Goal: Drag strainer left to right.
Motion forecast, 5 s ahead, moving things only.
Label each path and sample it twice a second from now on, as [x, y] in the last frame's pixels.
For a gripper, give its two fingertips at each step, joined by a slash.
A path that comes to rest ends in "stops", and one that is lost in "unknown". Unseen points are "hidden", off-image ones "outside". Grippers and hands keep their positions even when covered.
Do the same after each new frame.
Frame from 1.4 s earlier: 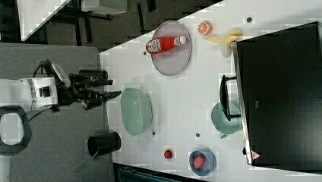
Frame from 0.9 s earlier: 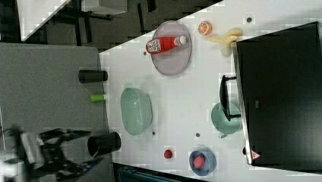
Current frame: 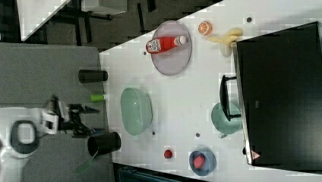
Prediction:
green oval strainer: [136, 111] [137, 112] [138, 112] [139, 113] [144, 112] [149, 112] [159, 110] [172, 106] [183, 104] [188, 104] [190, 106]
black robot gripper: [99, 111]/[104, 130] [114, 110]/[118, 129] [129, 108]/[132, 127] [142, 107]/[146, 126] [148, 105]/[151, 124] [153, 103]/[156, 123] [163, 100]/[166, 121] [179, 95]/[182, 117] [192, 93]/[194, 116] [184, 93]/[188, 116] [167, 93]/[173, 116]

